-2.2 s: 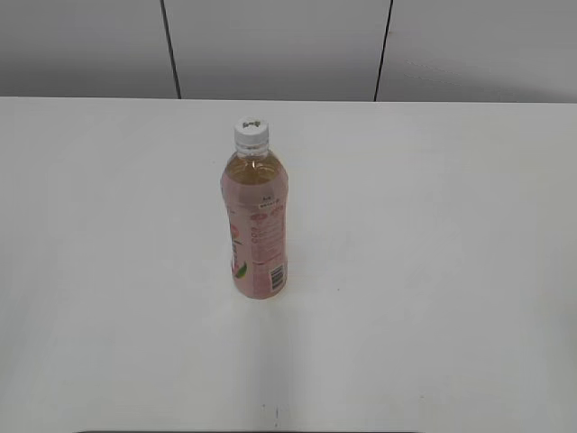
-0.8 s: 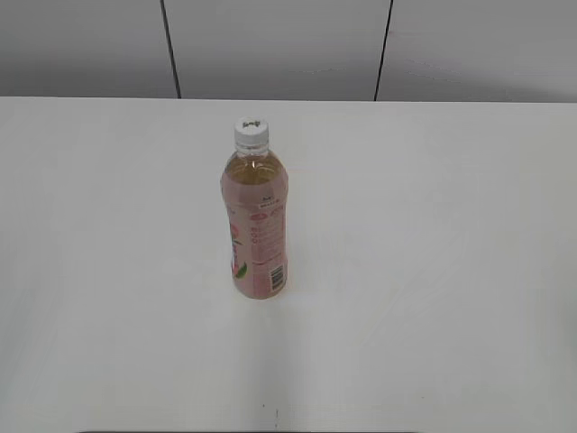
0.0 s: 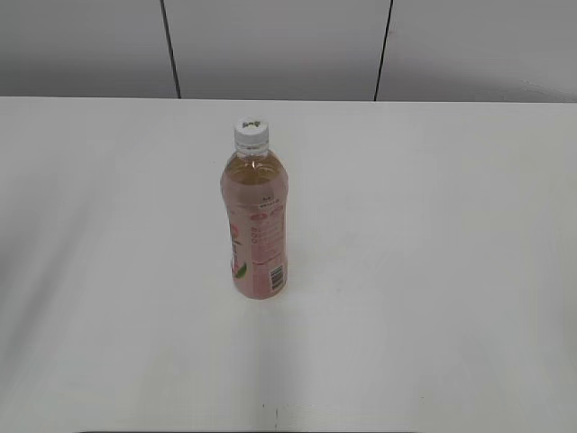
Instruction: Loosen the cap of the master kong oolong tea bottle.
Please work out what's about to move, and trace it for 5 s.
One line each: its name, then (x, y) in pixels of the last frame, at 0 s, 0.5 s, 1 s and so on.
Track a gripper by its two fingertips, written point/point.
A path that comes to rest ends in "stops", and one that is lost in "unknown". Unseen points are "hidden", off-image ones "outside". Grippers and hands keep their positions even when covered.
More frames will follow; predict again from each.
white bottle cap: (252, 132) (252, 132) (252, 132) (252, 132) (252, 132) (252, 132) (252, 132) (252, 132) (250, 131) (256, 129) (270, 132)
robot's left gripper: outside outside/(13, 159) (103, 189)/(143, 204) (184, 215)/(219, 237) (215, 226)/(254, 254) (241, 227)/(278, 254) (257, 208)/(295, 233) (259, 204)/(296, 229) (259, 203)/(294, 226) (268, 208)/(292, 225) (270, 192)/(294, 214)

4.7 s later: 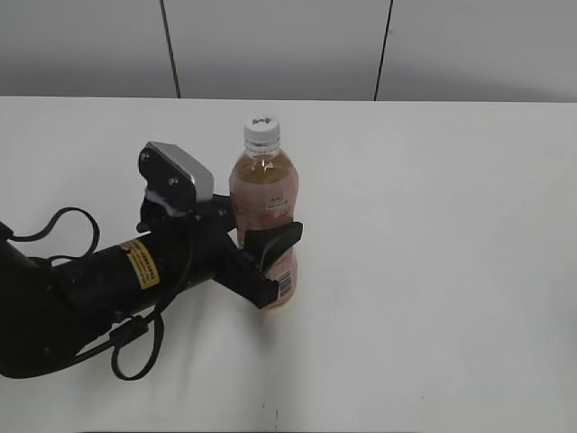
pink-labeled oolong tea bottle: (266, 218) (259, 208) (255, 206) (253, 211) (253, 212) (253, 209) stops
white bottle cap: (261, 129) (277, 134) (288, 141) (295, 155) (296, 158) (295, 154) (293, 149) (292, 147) (294, 150) stops
robot's left gripper: (275, 206)/(299, 225) (261, 207)/(283, 232) (260, 194)/(281, 224) (259, 198)/(277, 231) (259, 197)/(277, 230) (257, 194)/(276, 226) stops
robot's right gripper: outside outside (549, 132)/outside (384, 97)/(416, 142) (289, 109)/(323, 149) (312, 119)/(347, 155) (295, 118)/(329, 154) (273, 121)/(308, 156) (278, 137)/(308, 163) (280, 141)/(307, 160) (287, 155)/(308, 150)

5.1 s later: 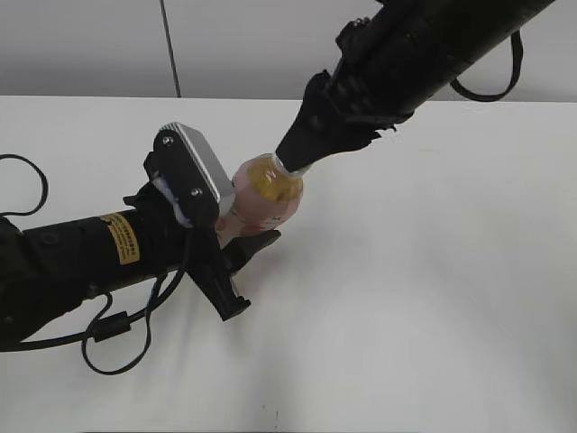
pink-labeled oolong tea bottle: (253, 207) (251, 201) (250, 198) (252, 182) (254, 166) (255, 160) (254, 193) (254, 215) stops
white bottle cap: (295, 153) (287, 142) (288, 136) (348, 131) (409, 126) (456, 137) (443, 215) (434, 272) (435, 277) stops
robot's left gripper: (258, 193)/(276, 225) (257, 190)/(276, 222) (256, 185)/(276, 216) (257, 176)/(279, 207) (261, 146)/(288, 170) (267, 169)/(293, 190) (267, 199)/(291, 219) (262, 202)/(287, 220) (262, 201)/(289, 221) (253, 193)/(290, 220) (205, 216)/(244, 244)
robot's right gripper: (291, 159)/(306, 146) (294, 158)/(285, 129) (297, 149)/(279, 120) (314, 131)/(295, 100) (369, 62)/(372, 35) (458, 144)/(474, 130) (453, 252)/(469, 241) (433, 277)/(449, 268) (425, 289)/(457, 271) (428, 286)/(461, 269) (433, 249)/(469, 233)

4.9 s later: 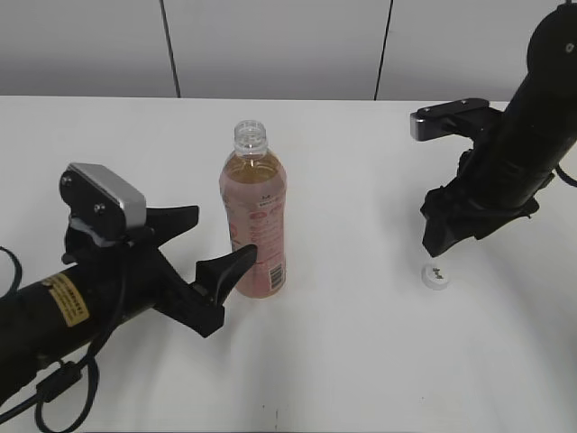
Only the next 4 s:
robot's left gripper: (213, 218)/(252, 247) (104, 158)/(151, 166) outside/(34, 160) outside/(24, 172) outside outside stops
robot's right gripper: (432, 256)/(467, 240) (438, 248)/(474, 232) (491, 252)/(533, 243) (554, 207)/outside outside outside stops

